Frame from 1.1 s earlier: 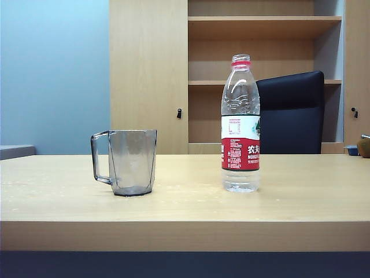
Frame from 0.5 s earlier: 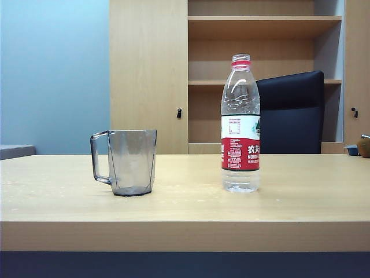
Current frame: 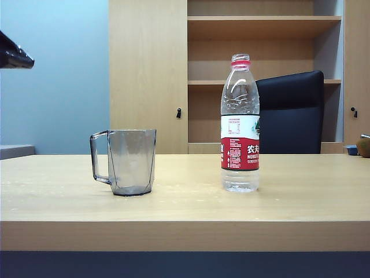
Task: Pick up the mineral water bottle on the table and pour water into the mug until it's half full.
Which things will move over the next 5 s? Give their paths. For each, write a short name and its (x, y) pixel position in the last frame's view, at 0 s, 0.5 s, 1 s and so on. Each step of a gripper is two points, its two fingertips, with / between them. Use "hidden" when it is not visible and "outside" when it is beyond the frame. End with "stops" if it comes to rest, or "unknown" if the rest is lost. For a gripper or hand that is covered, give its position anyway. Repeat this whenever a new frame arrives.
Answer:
clear water bottle with red label: (240, 125) (239, 125) (230, 125) (228, 120) (215, 109) (208, 104) (206, 100) (209, 98) (208, 95) (207, 108) (231, 121)
robot's left gripper: (28, 61)/(28, 61) (24, 1)/(24, 1) stops
robot's right gripper: outside (233, 132)/(275, 136) (213, 134)/(242, 136) (216, 138)/(230, 128) (220, 122)/(222, 104) (216, 114)/(214, 96) (220, 113)/(214, 92) (220, 109)/(212, 88) (220, 107)/(212, 87) (213, 125)/(215, 104) (220, 135)/(244, 133)

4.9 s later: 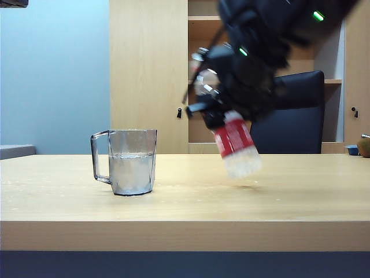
clear water bottle with red label: (225, 119) (236, 123) stops
robot's left gripper: (24, 2)/(24, 2) (24, 2)/(24, 2) (24, 3)/(24, 3) (6, 6)/(6, 6) outside outside outside outside stops
robot's right gripper: (214, 130)/(237, 124) (226, 133)/(252, 135) (217, 125)/(259, 128) (229, 121)/(273, 122) (259, 70)/(260, 70) outside outside outside outside outside outside

